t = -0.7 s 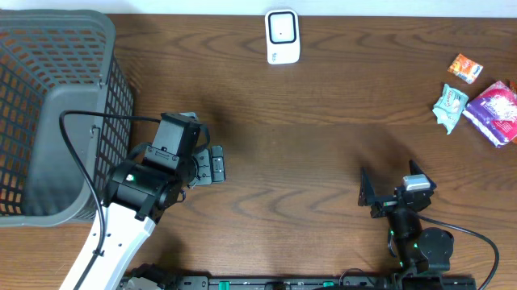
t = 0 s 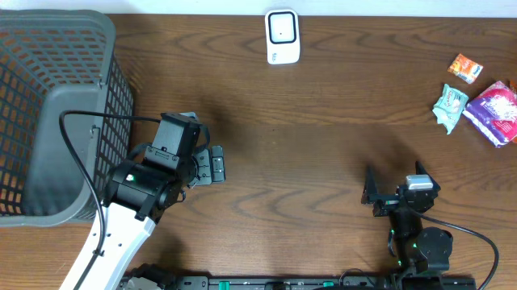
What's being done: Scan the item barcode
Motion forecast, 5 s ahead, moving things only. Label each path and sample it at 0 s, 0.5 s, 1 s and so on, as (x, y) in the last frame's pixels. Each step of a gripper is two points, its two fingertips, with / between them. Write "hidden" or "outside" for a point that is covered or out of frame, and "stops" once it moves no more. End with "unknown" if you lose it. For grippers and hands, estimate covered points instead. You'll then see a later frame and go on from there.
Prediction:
robot's left gripper: (177, 161)/(219, 159) (177, 161)/(219, 159) (176, 163)/(218, 161) (161, 172)/(202, 172) (141, 167)/(183, 165) (134, 162)/(176, 160) (126, 160)/(169, 157) (136, 164)/(178, 164) stops

